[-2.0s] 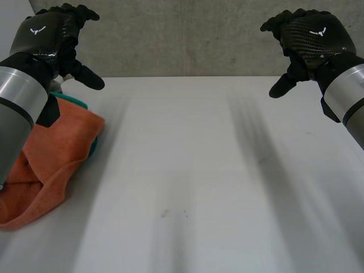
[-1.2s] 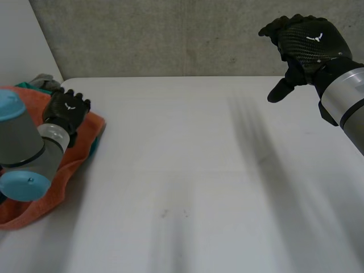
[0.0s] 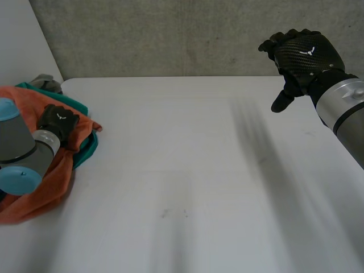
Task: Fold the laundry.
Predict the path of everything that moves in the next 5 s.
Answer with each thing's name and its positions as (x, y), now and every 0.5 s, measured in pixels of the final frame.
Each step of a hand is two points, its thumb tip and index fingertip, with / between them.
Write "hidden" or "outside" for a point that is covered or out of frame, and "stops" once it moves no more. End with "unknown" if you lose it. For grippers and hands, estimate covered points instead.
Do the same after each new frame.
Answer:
orange towel: (35, 154) (35, 131) (30, 154) (43, 153) (53, 91) (115, 105) (173, 173) (173, 173) (174, 174) (176, 177) (177, 179)
green cloth: (64, 126) (75, 108) (71, 118) (79, 136) (82, 140) (85, 140) (88, 140) stops
left robot hand: (65, 144)/(77, 123) (58, 77)/(64, 44) (24, 102)/(27, 59) (55, 124)/(65, 81) outside outside (161, 138)/(177, 83) (102, 140)/(117, 95) (102, 151)/(117, 116) (102, 145)/(114, 125) (114, 130)/(126, 110)
right robot hand: (275, 109)/(260, 48) (275, 109)/(262, 49) (274, 110)/(260, 50) (273, 111)/(259, 51) (274, 111)/(260, 52) (285, 105)/(273, 46) (276, 132)/(259, 78) (246, 184)/(219, 141) (255, 193)/(228, 157) (275, 195)/(252, 166) (283, 219)/(249, 175)

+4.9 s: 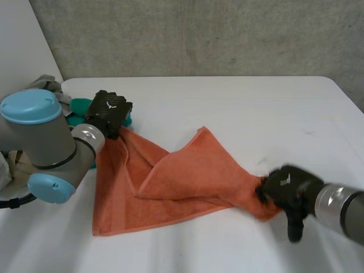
orange towel: (176, 182) (179, 168) (182, 160) (185, 46) (199, 100) (208, 133) (214, 140) (226, 148) (225, 106) (222, 87) (232, 130)
left robot hand: (115, 136)/(126, 118) (112, 104)/(125, 78) (116, 89)/(131, 61) (110, 39)/(113, 17) (113, 123)/(124, 91) (117, 174)/(133, 137) (111, 175)/(129, 144) (111, 154)/(126, 132) (113, 109)/(123, 89) (113, 98)/(120, 76) (113, 126)/(121, 107)
right robot hand: (295, 239)/(259, 193) (237, 139)/(209, 100) (203, 129)/(187, 111) (297, 40)/(289, 14) (296, 118)/(285, 92) (295, 166)/(282, 140) (319, 171)/(300, 145) (340, 154)/(319, 133) (330, 115)/(315, 93) (314, 117)/(304, 91) (311, 158)/(303, 133)

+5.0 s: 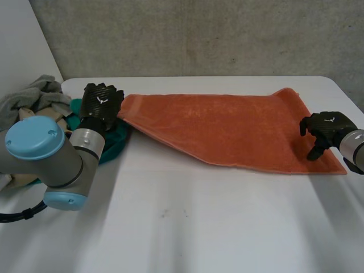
orange towel: (232, 130) (232, 130) (234, 123) (232, 121) (231, 123) (228, 136) (226, 159) (221, 162) (221, 157) stops
left robot hand: (113, 126)/(121, 107) (110, 121)/(118, 100) (109, 104)/(116, 84) (109, 104)/(115, 84) (103, 104)/(109, 83) (99, 140)/(108, 120) (100, 169)/(114, 149) (110, 146)/(120, 127) (111, 132)/(118, 115) (103, 143)/(111, 125) (95, 151)/(104, 132)
right robot hand: (311, 158)/(303, 133) (320, 172)/(310, 147) (317, 172)/(311, 150) (320, 156)/(316, 146) (315, 169)/(311, 151) (340, 172)/(333, 157) (355, 189)/(336, 160) (321, 204)/(301, 165) (324, 196)/(313, 171) (345, 191)/(336, 172) (348, 197)/(334, 171)

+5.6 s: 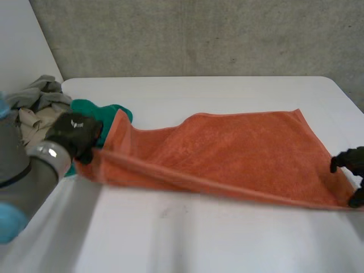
orange towel: (224, 159) (224, 159) (223, 159) (223, 159) (223, 158) (223, 158) (224, 165) (227, 187) (231, 170) (235, 156) (239, 158)
left robot hand: (86, 160)/(97, 141) (91, 165)/(101, 146) (96, 170)/(105, 150) (101, 163)/(109, 144) (106, 153)/(113, 134) (107, 147)/(115, 128) (101, 177)/(113, 154) (81, 255)/(107, 220) (104, 187)/(119, 160) (121, 135)/(128, 113) (119, 148)/(128, 114)
right robot hand: (351, 204)/(333, 169) (355, 202)/(340, 177) (358, 199)/(347, 185) (351, 205)/(336, 183) (342, 213)/(321, 179) (336, 213)/(316, 178) (338, 195)/(332, 181) outside outside (322, 135)/(311, 116) outside

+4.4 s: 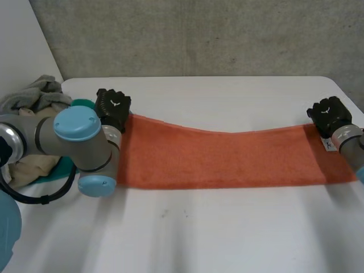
orange towel: (234, 156) (238, 158) (241, 159) (243, 160) (243, 160) (243, 160) (246, 160) (260, 160) (260, 160) (227, 163) (222, 163)
left robot hand: (122, 132)/(128, 113) (120, 145)/(128, 114) (118, 158)/(128, 116) (116, 168)/(127, 118) (116, 172)/(127, 122) (116, 173)/(128, 123) (116, 174)/(128, 124) (114, 173)/(126, 122) (113, 165)/(124, 112) (122, 152)/(134, 97) (154, 170)/(166, 123)
right robot hand: (322, 135)/(311, 116) outside outside outside outside outside (363, 168)/(363, 143) outside (316, 131)/(298, 107) (210, 173)/(177, 137) (255, 184)/(237, 156)

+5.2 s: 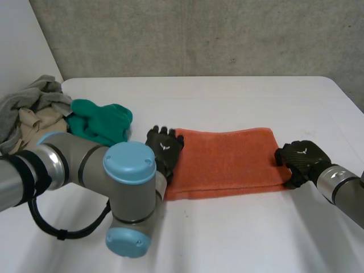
orange towel: (223, 163) (204, 164) (197, 166) (191, 168) (186, 170) (184, 169) (206, 154) (250, 139) (296, 128) (342, 118) (342, 118)
left robot hand: (169, 181)/(181, 138) (135, 163)/(145, 105) (148, 156)/(166, 96) (161, 149)/(187, 88) (172, 146)/(205, 83) (173, 156)/(212, 95) (174, 161)/(212, 101) (175, 164)/(212, 105) (176, 166)/(212, 108) (177, 168)/(212, 111) (107, 106)/(115, 48)
right robot hand: (288, 185)/(279, 162) (230, 152)/(207, 129) (235, 159)/(217, 126) (240, 165)/(227, 124) (238, 174)/(230, 127) (211, 196)/(202, 151) (231, 156)/(226, 127) outside outside outside (281, 84)/(261, 34)

